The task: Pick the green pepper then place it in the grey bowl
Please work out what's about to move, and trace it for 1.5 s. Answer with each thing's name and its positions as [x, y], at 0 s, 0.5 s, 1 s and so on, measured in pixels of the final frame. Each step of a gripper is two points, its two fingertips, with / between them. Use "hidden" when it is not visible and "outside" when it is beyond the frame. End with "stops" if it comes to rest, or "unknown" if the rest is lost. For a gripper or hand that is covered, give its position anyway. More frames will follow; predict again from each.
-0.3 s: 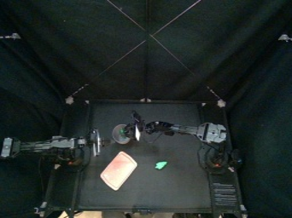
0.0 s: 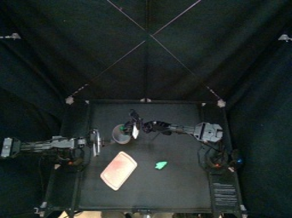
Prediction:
green pepper: [123, 128] [122, 137] stops
right gripper: [121, 131]/[122, 127] [121, 127]/[125, 119] [129, 133]/[131, 125] [134, 136]/[135, 129]

